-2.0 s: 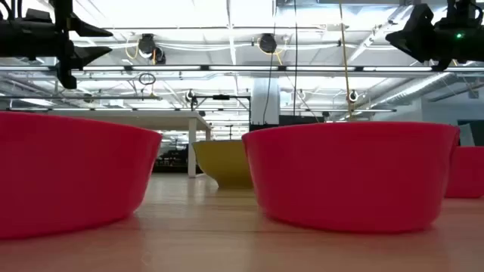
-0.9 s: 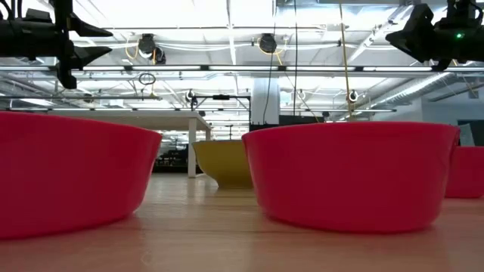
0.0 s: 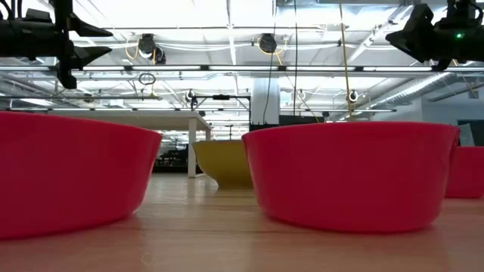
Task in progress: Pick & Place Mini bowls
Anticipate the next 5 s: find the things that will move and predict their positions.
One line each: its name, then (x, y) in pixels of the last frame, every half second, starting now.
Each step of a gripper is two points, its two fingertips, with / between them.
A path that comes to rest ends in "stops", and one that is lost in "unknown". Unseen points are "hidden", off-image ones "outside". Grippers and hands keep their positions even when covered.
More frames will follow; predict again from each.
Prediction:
robot's left gripper: (112, 45)/(112, 31) (112, 45)/(112, 31) (112, 45)/(112, 31) (112, 45)/(112, 31) (112, 45)/(112, 31) (119, 28)/(118, 15) (149, 67)/(148, 57) (103, 119)/(101, 104) (71, 146)/(74, 138) (46, 156)/(49, 154) (40, 181)/(40, 181)

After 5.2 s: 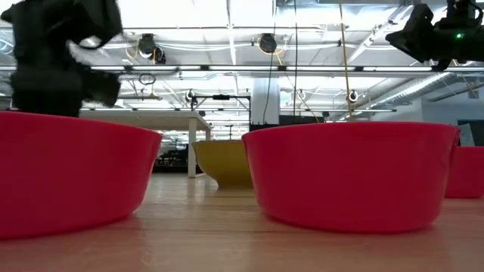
small yellow bowl: hidden (201, 29) (157, 60) (110, 98) (107, 106) (108, 110) stops
robot's left gripper: (63, 170)/(62, 170) (213, 25)/(213, 25) (167, 86)/(167, 86) (122, 105)/(122, 105) (119, 117)/(119, 117) (118, 119)/(118, 119) (116, 117)/(120, 119) (123, 94)/(128, 95) (190, 59)/(193, 54) (253, 83)/(253, 81) (257, 140)/(257, 143)

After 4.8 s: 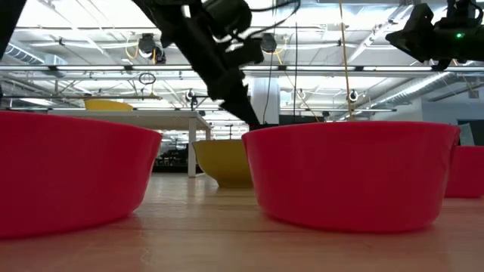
small yellow bowl: hidden hidden hidden hidden (255, 55) (182, 46) (119, 54) (105, 77) (104, 96) (109, 105) (110, 107)
robot's left gripper: (259, 125)/(260, 127) (256, 151)/(256, 154) (258, 160)/(257, 164) (259, 157)/(259, 157) (271, 54)/(271, 54) (188, 40)/(188, 41) (128, 55)/(128, 55) (120, 80)/(120, 80) (123, 96)/(124, 97) (125, 96)/(130, 99) (165, 84)/(175, 80)

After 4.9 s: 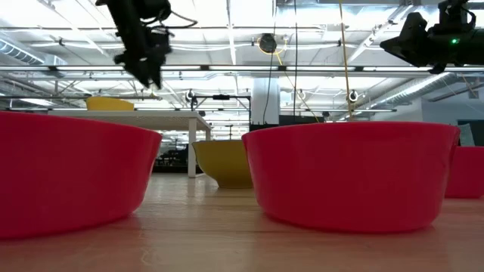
robot's left gripper: (152, 88)/(162, 88) (198, 71)/(203, 65) (207, 79)/(209, 75) (212, 72)/(214, 69) (213, 71)/(215, 67) (215, 69)/(217, 65) (215, 69)/(217, 65) (220, 65)/(223, 60) stops
robot's right gripper: (386, 48)/(390, 51) (386, 48)/(390, 51) (386, 47)/(390, 51) (388, 45)/(389, 52) (389, 42)/(389, 50) (388, 42)/(389, 50) (369, 42)/(370, 49) (341, 79)/(344, 82) (339, 118)/(346, 119) (333, 136)/(340, 136) (325, 148)/(330, 148)

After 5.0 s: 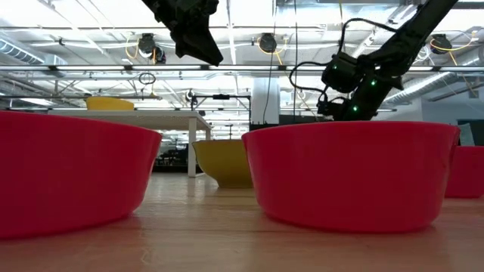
small yellow bowl: hidden hidden (294, 103) (286, 83) (278, 64) (269, 45) (243, 61) (178, 61) (127, 79) (111, 93) (111, 98)
robot's left gripper: (220, 65)/(222, 61) (221, 64)/(222, 61) (235, 47)/(234, 44) (256, 30)/(250, 20) (270, 34)/(256, 15) (261, 16)/(261, 15) (246, 61)/(246, 60) (192, 57)/(192, 57) (136, 85)/(137, 85) (134, 97)/(135, 97) (130, 98)/(131, 98)
robot's right gripper: (325, 148)/(330, 148) (321, 145)/(321, 145) (294, 66)/(294, 66) (293, 20)/(293, 20) (301, 12)/(301, 12) (301, 11)/(296, 15) (336, 25)/(329, 37) (364, 92)/(361, 97) (368, 99)/(366, 103) stops

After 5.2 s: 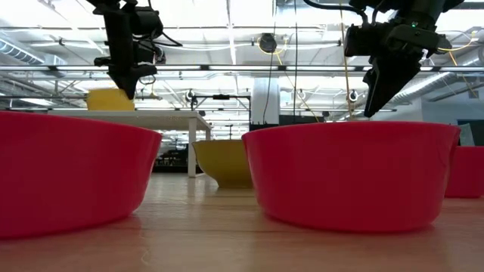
small yellow bowl: hidden hidden hidden (465, 162) hidden hidden hidden hidden (381, 108) (303, 68) (266, 30)
robot's left gripper: (129, 98)/(132, 99) (127, 96)/(136, 100) (149, 81)/(156, 82) (179, 35)/(182, 29) (187, 20)/(190, 12) (187, 21)/(190, 13) (187, 22)/(189, 14) (191, 19)/(191, 12) (215, 41)/(214, 35) (245, 19)/(237, 10) outside
robot's right gripper: (366, 98)/(364, 102) (383, 80)/(382, 85) (472, 113)/(475, 116) (443, 132)/(443, 133) (445, 139)/(444, 138) (431, 131)/(432, 133) (437, 154)/(438, 154) (448, 147)/(448, 147) (355, 80)/(355, 80) (307, 31)/(307, 31) outside

